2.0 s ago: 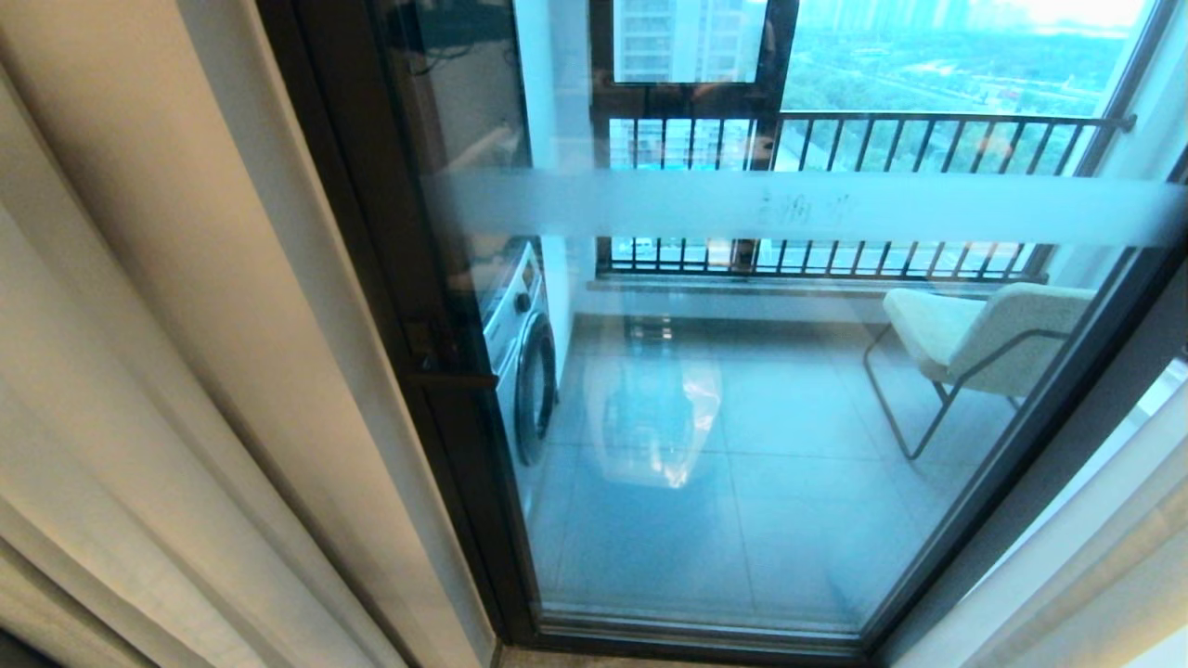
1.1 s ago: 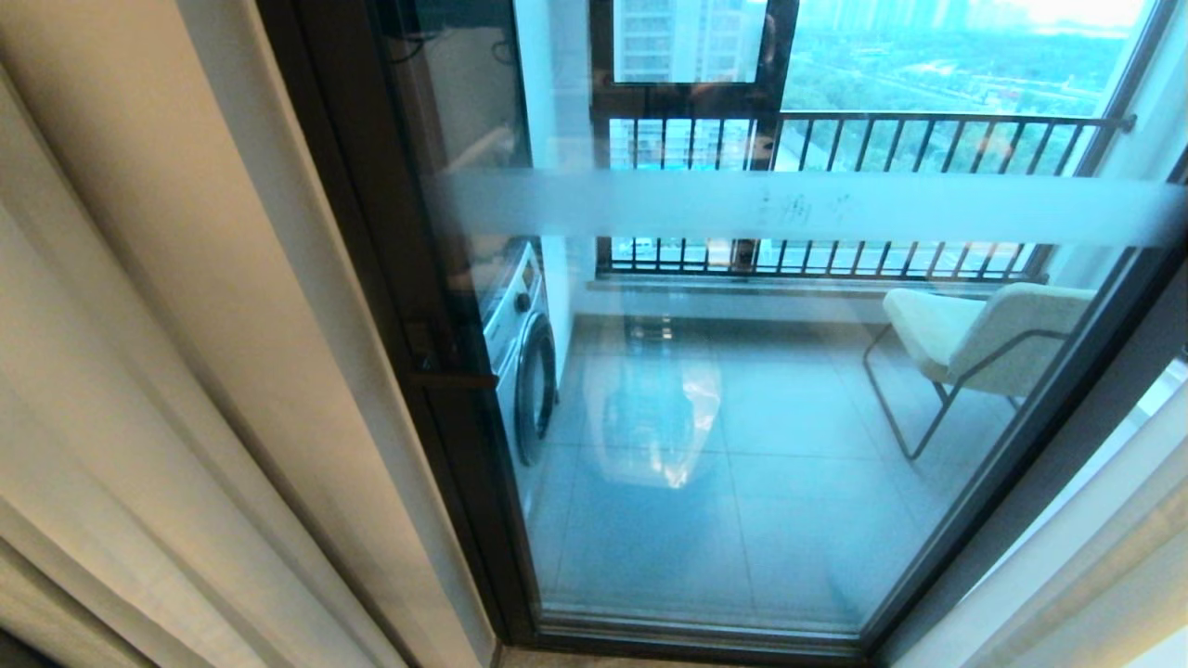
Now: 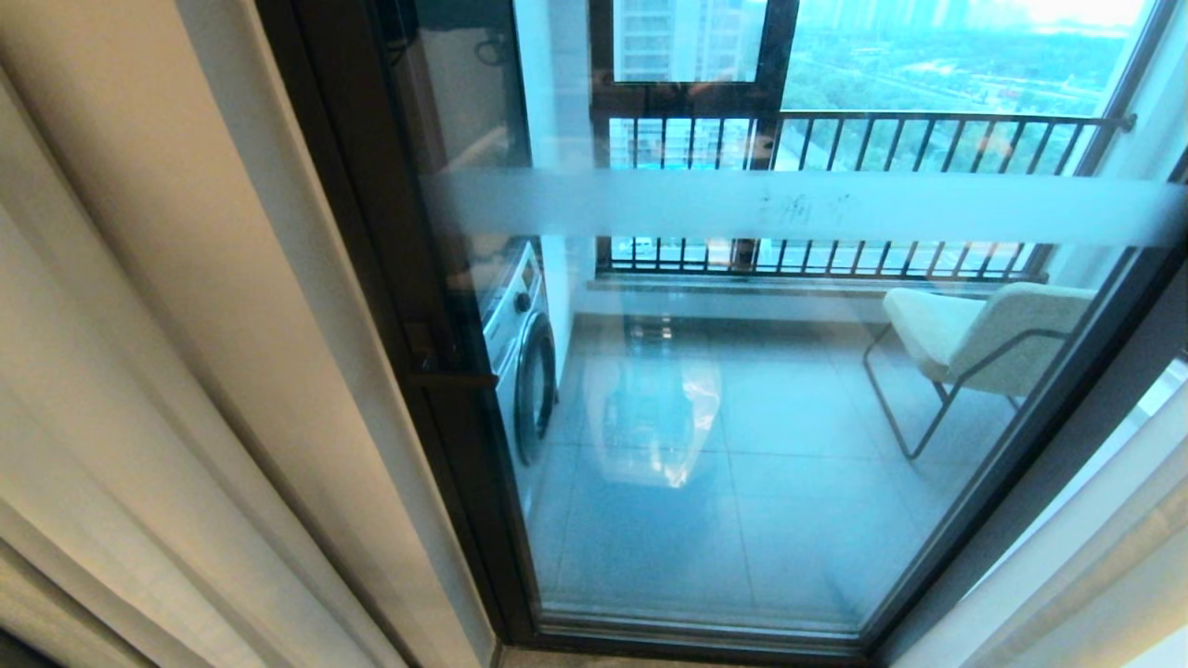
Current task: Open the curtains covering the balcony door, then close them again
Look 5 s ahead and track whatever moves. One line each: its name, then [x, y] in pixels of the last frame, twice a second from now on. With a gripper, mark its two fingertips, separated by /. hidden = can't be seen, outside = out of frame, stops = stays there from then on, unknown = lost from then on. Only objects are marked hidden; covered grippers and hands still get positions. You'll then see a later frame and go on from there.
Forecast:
white sheer curtain: [121, 468] [121, 468] [121, 468] [121, 468] [121, 468] [121, 467] [122, 466] [123, 465] [126, 459] [140, 427] [161, 395]

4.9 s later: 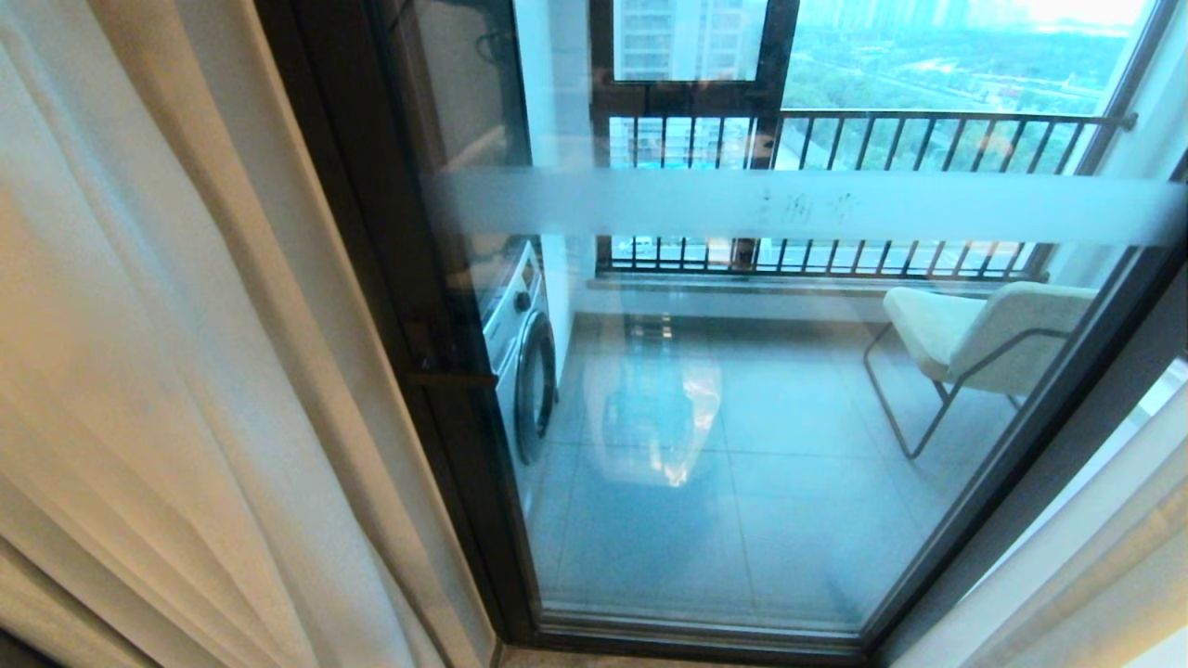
white sheer curtain: [152, 401] [183, 380] [193, 381] [193, 382] [186, 381] [183, 379] [182, 379] [174, 379] [171, 380] [178, 380] [183, 382]

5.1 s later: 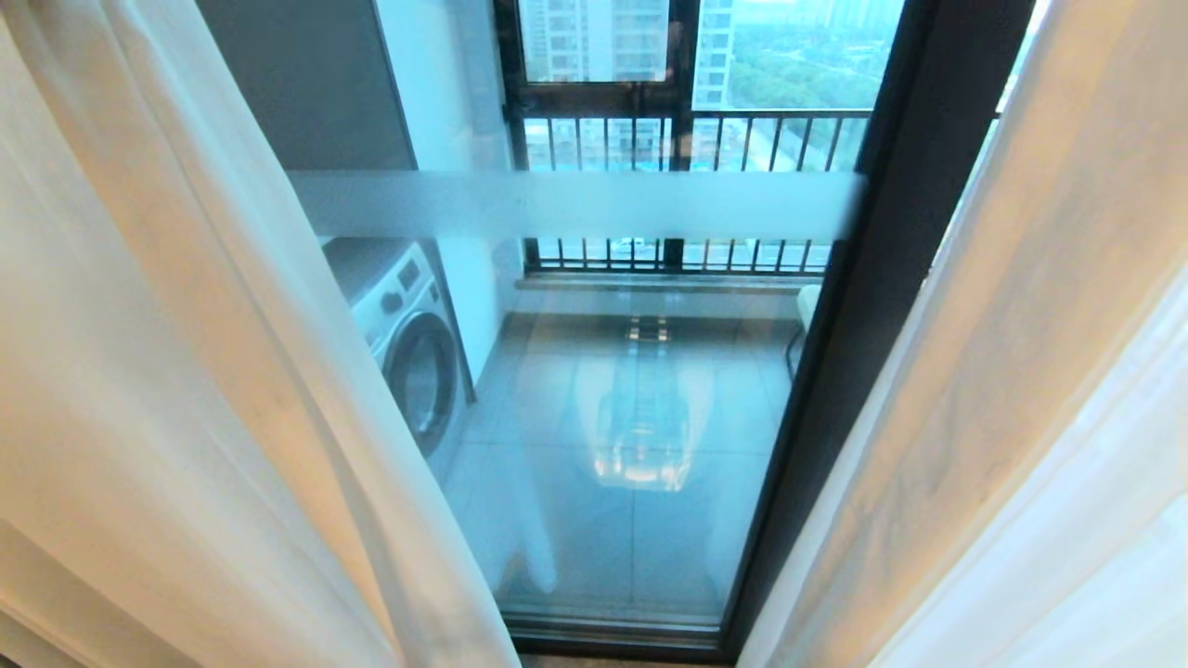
white sheer curtain: [184, 382] [183, 382] [181, 382] [181, 382] [187, 384] [193, 385] [186, 389] [182, 388] [181, 386] [174, 392] [161, 406]

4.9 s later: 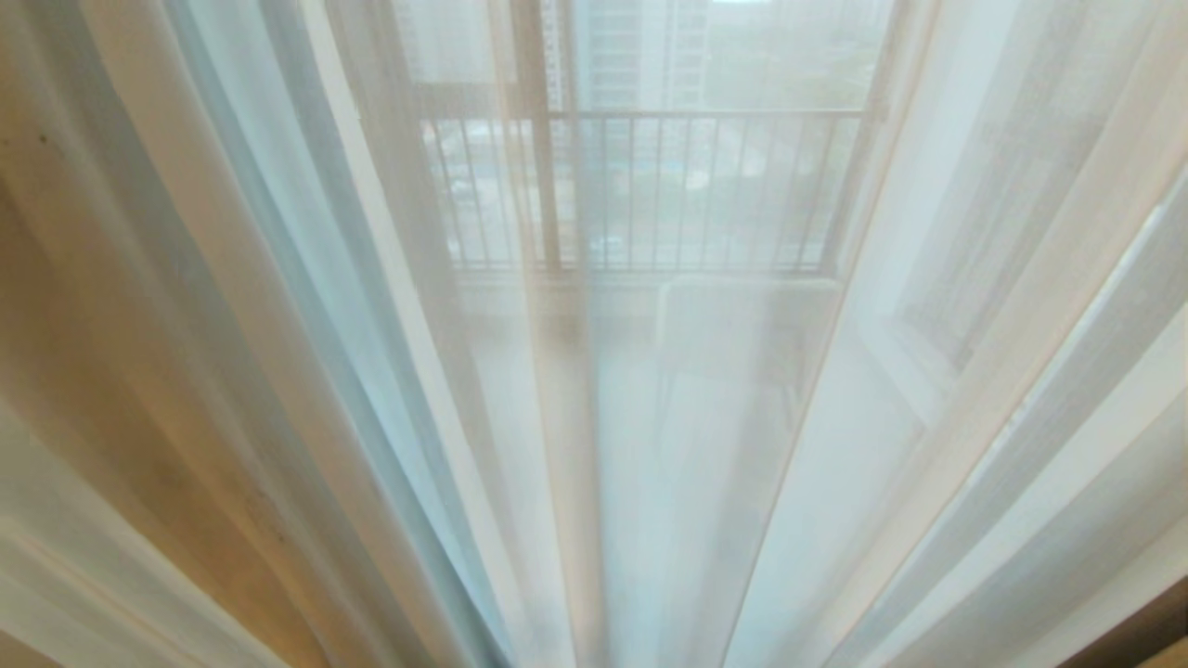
white sheer curtain: [163, 405] [149, 417] [163, 405] [204, 379] [245, 359] [268, 347] [277, 343] stops
robot's left gripper: outside outside outside outside outside outside outside [506, 80]/[512, 77] [523, 145]/[528, 143] [516, 173]/[520, 172] [513, 179]/[518, 178]

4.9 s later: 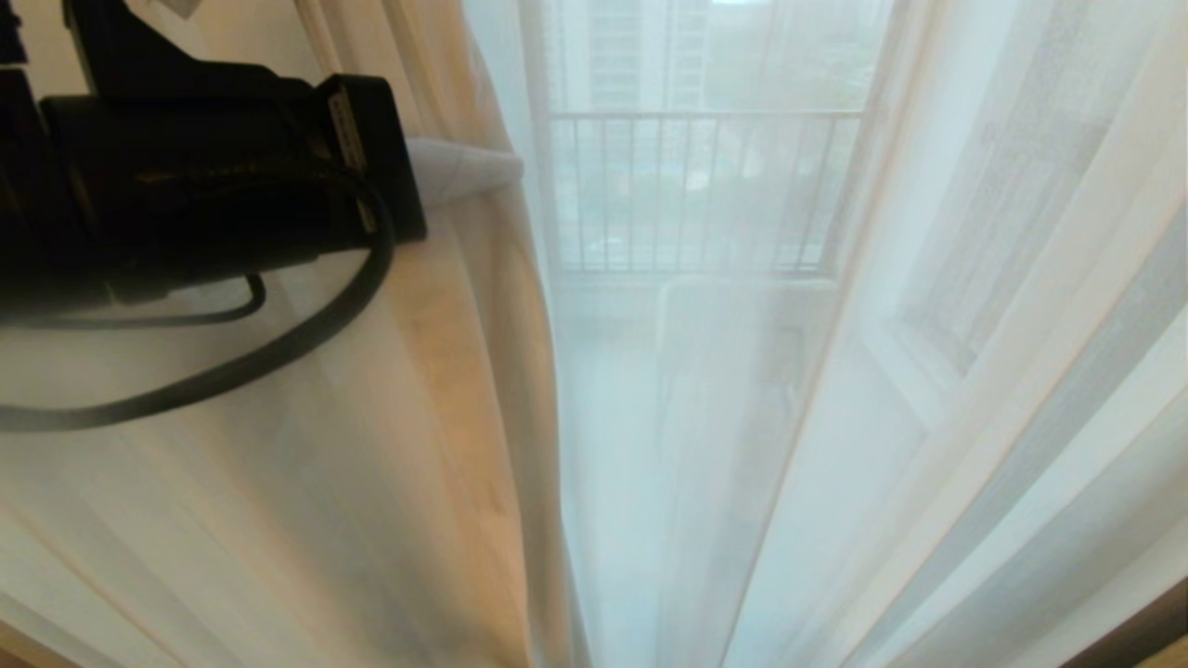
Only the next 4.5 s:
white sheer curtain: [277, 341] [272, 341] [242, 357] [206, 372] [177, 390] [154, 412] [150, 416] [152, 413] [176, 390] [189, 383]
robot's left gripper: [513, 176]/[518, 175] [511, 179]/[516, 178] [442, 209]/[516, 198] [276, 319]/[365, 333] [66, 462]/[160, 498] outside/[39, 584] outside/[10, 651] outside [37, 628]/[41, 628] [94, 628]/[97, 629]

